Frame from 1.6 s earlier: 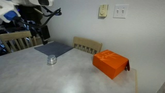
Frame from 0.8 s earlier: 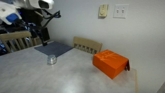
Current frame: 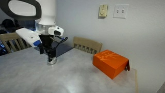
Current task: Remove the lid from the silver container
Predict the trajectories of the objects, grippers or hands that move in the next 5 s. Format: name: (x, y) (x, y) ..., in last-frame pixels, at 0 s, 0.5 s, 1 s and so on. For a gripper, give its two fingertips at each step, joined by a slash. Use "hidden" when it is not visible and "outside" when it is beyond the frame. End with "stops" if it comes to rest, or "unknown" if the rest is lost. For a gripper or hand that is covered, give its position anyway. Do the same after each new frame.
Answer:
gripper: (50, 61)/(42, 54) (52, 64)/(44, 59) (54, 67)/(47, 62) (50, 69)/(43, 65) (48, 67)/(40, 65) (52, 57)/(43, 58) (56, 50)/(48, 49) (54, 50)/(47, 49) (55, 49)/(49, 47) (53, 52)/(50, 47) (52, 52)/(50, 48)

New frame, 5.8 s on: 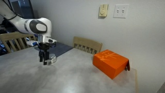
gripper: (45, 64)/(41, 62) (45, 63)/(40, 61) (50, 57)/(44, 55) (55, 52)/(51, 50) (57, 52)/(54, 49) (51, 54)/(49, 49) (50, 56)/(50, 52) (49, 58)/(48, 53) (50, 58)/(48, 54) stops

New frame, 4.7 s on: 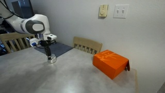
gripper: (50, 59)/(48, 55) (49, 58)/(47, 55) (47, 57)/(46, 54) (49, 55)/(47, 53) (52, 57)/(48, 55) (51, 60)/(46, 57) (52, 60)/(47, 57) (53, 58)/(48, 56) (53, 58)/(48, 56) stops

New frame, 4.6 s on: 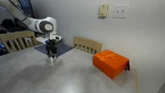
round silver lid: (52, 56) (52, 56) (52, 56) (52, 56) (52, 57) (52, 57) (50, 53) (48, 50) (48, 48) (50, 48) (51, 45)
gripper: (53, 57)/(49, 55) (53, 57)/(48, 54) (51, 58)/(47, 54) (52, 58)/(48, 55) (53, 58)/(50, 56) (52, 58)/(50, 56) (51, 57)/(49, 54) (48, 52)/(47, 50) (47, 50)/(47, 48) (49, 50)/(49, 48) (55, 40)/(55, 37)

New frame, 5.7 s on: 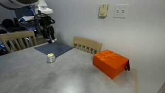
round silver lid: (53, 41) (46, 43) (43, 43) (46, 43) (51, 47) (55, 56) (58, 63) (61, 63) (64, 59) (69, 56) (70, 56)
gripper: (51, 43)/(54, 40) (43, 45)/(47, 44) (37, 44)/(42, 44) (42, 44)/(47, 42) (46, 48)/(51, 46) (51, 58)/(56, 54) (54, 66)/(59, 63) (58, 64)/(61, 61) (62, 62)/(65, 59) (66, 58)/(69, 55) (68, 58)/(70, 55)

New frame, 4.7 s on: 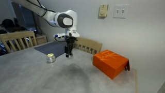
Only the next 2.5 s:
round silver lid: (70, 55) (71, 55) (71, 57) (70, 60) (69, 61) (68, 62)
gripper: (67, 57)/(70, 55) (68, 58)/(70, 55) (69, 59)/(72, 55) (67, 64)/(69, 61) (67, 64)/(69, 61) (66, 64)/(69, 59)

